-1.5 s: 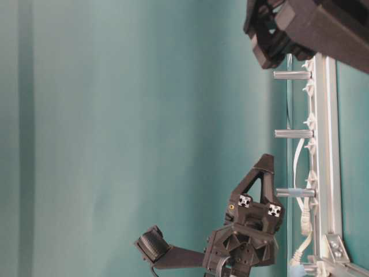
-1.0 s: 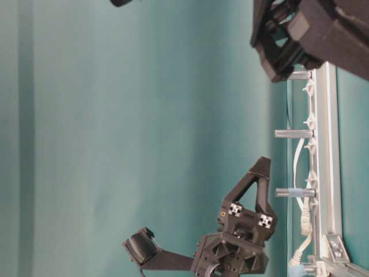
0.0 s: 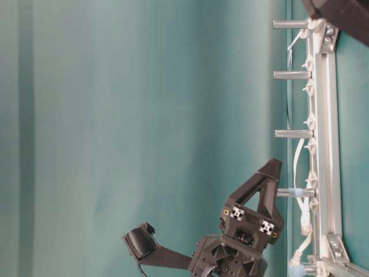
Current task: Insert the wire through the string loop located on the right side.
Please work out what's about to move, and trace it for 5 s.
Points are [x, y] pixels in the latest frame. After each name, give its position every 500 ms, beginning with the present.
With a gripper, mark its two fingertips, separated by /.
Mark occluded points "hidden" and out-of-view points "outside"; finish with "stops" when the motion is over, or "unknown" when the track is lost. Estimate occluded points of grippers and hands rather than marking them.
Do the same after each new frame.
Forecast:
robot's left gripper: [266, 177]/[274, 163] [266, 177]/[274, 163] [267, 176]/[275, 163] [269, 175]/[277, 162] [271, 172]/[280, 160] [271, 172]/[281, 160] [272, 172]/[281, 160] stops

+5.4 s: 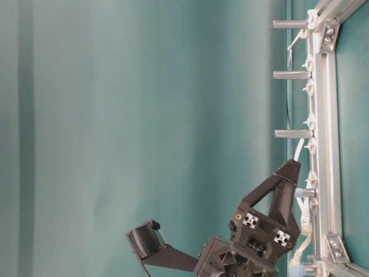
robot's left gripper: [282, 176]/[292, 165] [281, 176]/[291, 165] [281, 176]/[291, 165] [281, 176]/[291, 165] [281, 176]/[292, 165] [281, 176]/[292, 165] [274, 175]/[284, 164] [274, 174]/[284, 164] [276, 167]/[287, 157] stops

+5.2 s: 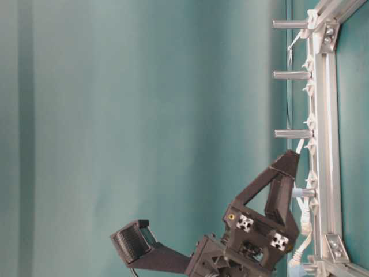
robot's left gripper: [279, 165]/[290, 156] [319, 163]/[344, 166] [326, 142]/[354, 143] [358, 26]/outside outside outside outside outside outside outside outside

